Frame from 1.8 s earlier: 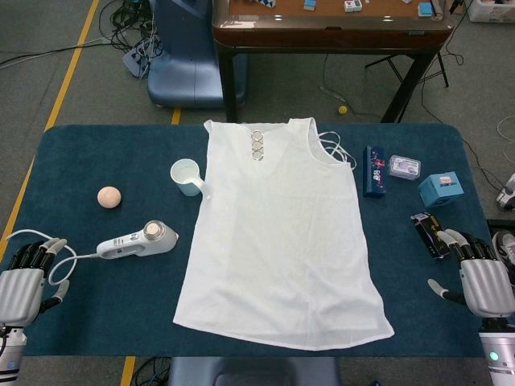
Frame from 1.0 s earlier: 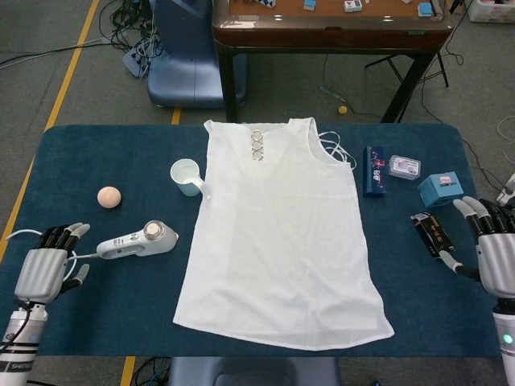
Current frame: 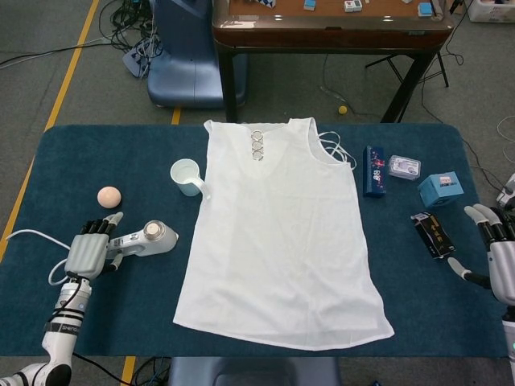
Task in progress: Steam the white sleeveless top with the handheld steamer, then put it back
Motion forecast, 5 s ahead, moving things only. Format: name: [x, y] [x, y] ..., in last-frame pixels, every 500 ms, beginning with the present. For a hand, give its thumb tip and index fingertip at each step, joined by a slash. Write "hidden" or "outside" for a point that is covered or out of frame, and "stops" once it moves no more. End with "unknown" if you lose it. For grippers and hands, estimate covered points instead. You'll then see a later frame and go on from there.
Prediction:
white handheld steamer: [140, 241] [140, 241] [138, 237] [137, 237] [139, 238] [142, 236] [152, 237] [171, 239] [200, 246] [218, 248] [224, 244]
left robot hand: [121, 255]/[121, 213] [117, 252]/[118, 209] [115, 243]/[116, 208] [121, 237]/[122, 224] [128, 239]/[130, 225] [130, 237]/[133, 224] [142, 239]/[144, 223] [162, 240]/[164, 223] [189, 243]/[193, 227] [205, 245]/[210, 228] [212, 241]/[216, 224]
right robot hand: [449, 259]/[465, 208] [451, 261]/[468, 210] [452, 262]/[470, 211] [451, 263]/[468, 212] [452, 265]/[470, 215] [452, 265]/[469, 216] [414, 272]/[416, 228] [374, 290]/[358, 256] [346, 319]/[317, 288] [332, 332]/[307, 288] [307, 334]/[286, 290]

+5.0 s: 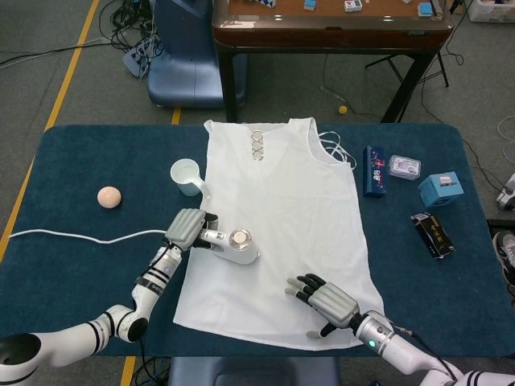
white handheld steamer: [224, 244] [227, 247] [233, 253] [235, 256] [221, 247] [208, 241] [227, 245] [236, 239] [221, 226] [206, 222] [198, 230]
left robot hand: [212, 241]/[216, 224] [216, 244]/[220, 227] [223, 250]/[227, 233] [223, 251]/[229, 235] [208, 243]/[214, 227] [196, 237]/[201, 221] [215, 240]/[220, 224] [225, 236]/[230, 220] [210, 225]/[213, 208] [195, 222]/[198, 205] [187, 229]/[190, 212]
right robot hand: [307, 334]/[286, 290] [307, 317]/[283, 291] [309, 310]/[283, 293] [310, 311]/[285, 295] [310, 312]/[285, 295] stops

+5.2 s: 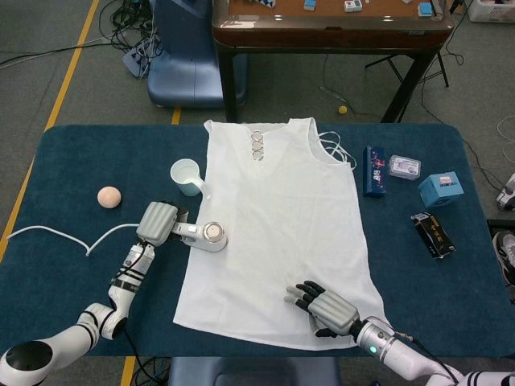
white handheld steamer: [194, 234] [182, 246] [180, 255] [208, 267] [199, 262] [176, 252] [152, 242] [135, 237] [131, 240] stops
left robot hand: [183, 232]/[187, 216] [170, 244]/[175, 227] [168, 253]/[173, 235] [196, 263]/[203, 245] [186, 259]/[192, 242] [163, 250]/[167, 233] [140, 242]/[142, 225] [123, 239]/[124, 221] [125, 246]/[121, 203] [131, 248]/[115, 202] [119, 252]/[101, 211]
right robot hand: [311, 316]/[285, 298] [310, 316]/[284, 298] [311, 316]/[286, 299] [314, 315]/[288, 298] [312, 316]/[286, 298] [311, 315]/[285, 297] [316, 309]/[293, 282] [330, 296]/[316, 247] [341, 288]/[331, 234] [353, 280]/[346, 225] [371, 273]/[367, 219]

